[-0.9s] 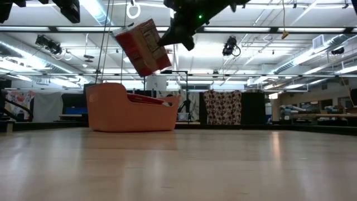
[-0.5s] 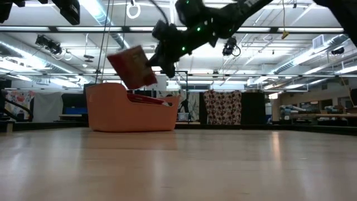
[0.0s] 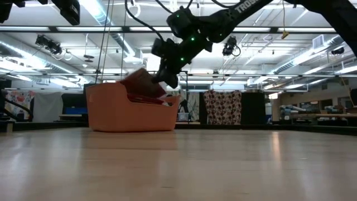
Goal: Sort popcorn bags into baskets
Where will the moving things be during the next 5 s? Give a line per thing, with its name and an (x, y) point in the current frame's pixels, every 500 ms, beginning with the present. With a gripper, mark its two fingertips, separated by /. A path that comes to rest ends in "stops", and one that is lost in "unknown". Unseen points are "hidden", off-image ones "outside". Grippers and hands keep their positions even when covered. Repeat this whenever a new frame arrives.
red popcorn bag: (142, 85) (147, 97) stops
robot's left gripper: outside outside outside outside outside outside outside (69, 1)/outside (73, 8)/outside (80, 18)/(75, 9) (80, 22)/(76, 16)
robot's right gripper: (152, 81)/(152, 80) (156, 78)/(156, 75) (174, 71)/(173, 69) (223, 46)/(222, 45) (268, 46)/(266, 48) (275, 40)/(273, 43) (285, 40)/(283, 45) (293, 54)/(290, 59) (296, 58)/(293, 64) (293, 42)/(289, 48) (289, 44)/(285, 48)

